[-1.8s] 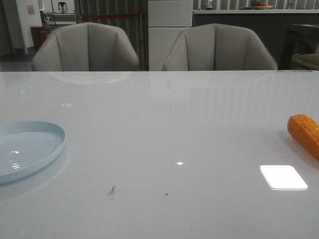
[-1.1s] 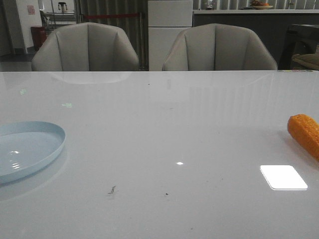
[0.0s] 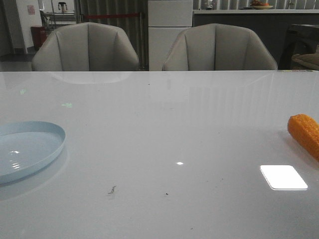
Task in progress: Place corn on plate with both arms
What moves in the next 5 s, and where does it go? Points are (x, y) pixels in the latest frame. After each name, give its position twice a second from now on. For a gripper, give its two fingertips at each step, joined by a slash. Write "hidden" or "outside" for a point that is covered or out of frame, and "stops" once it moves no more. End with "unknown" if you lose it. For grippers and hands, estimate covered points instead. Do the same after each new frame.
light blue plate: (11, 151) (11, 151) (11, 151) (11, 151) (11, 151) (11, 151) (11, 151) (14, 152) (53, 145) (104, 135) (155, 126)
robot's left gripper: outside outside outside outside outside outside outside outside outside (42, 99)/(47, 97) (110, 122)/(115, 120)

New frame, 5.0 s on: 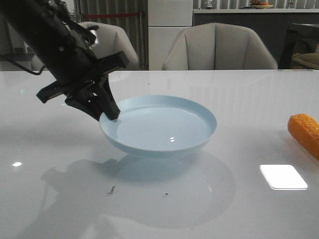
light blue plate: (158, 125) (155, 157) stops
orange corn cob: (312, 138) (312, 138) (312, 138) (312, 138) (312, 138) (312, 138) (312, 138) (311, 137) (310, 133) (298, 126) (226, 108)
robot's left gripper: (111, 125)/(117, 123) (108, 151)/(115, 149) (101, 140)/(126, 134) (93, 80)/(117, 77) outside outside outside stops
robot's right gripper: outside outside outside outside outside outside (298, 78)/outside (300, 122)/outside (298, 144)/outside (287, 126)/(315, 126) (195, 89)/(219, 89)

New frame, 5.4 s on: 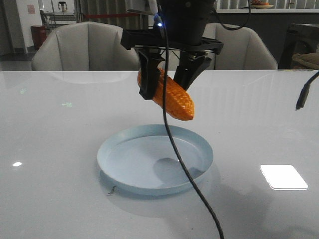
orange corn cob: (166, 94) (163, 138) (159, 146) (159, 146) (160, 146) stops
robot's right gripper: (147, 97)/(172, 97) (146, 120)/(175, 118) (151, 78)/(170, 78) outside outside outside outside outside stops

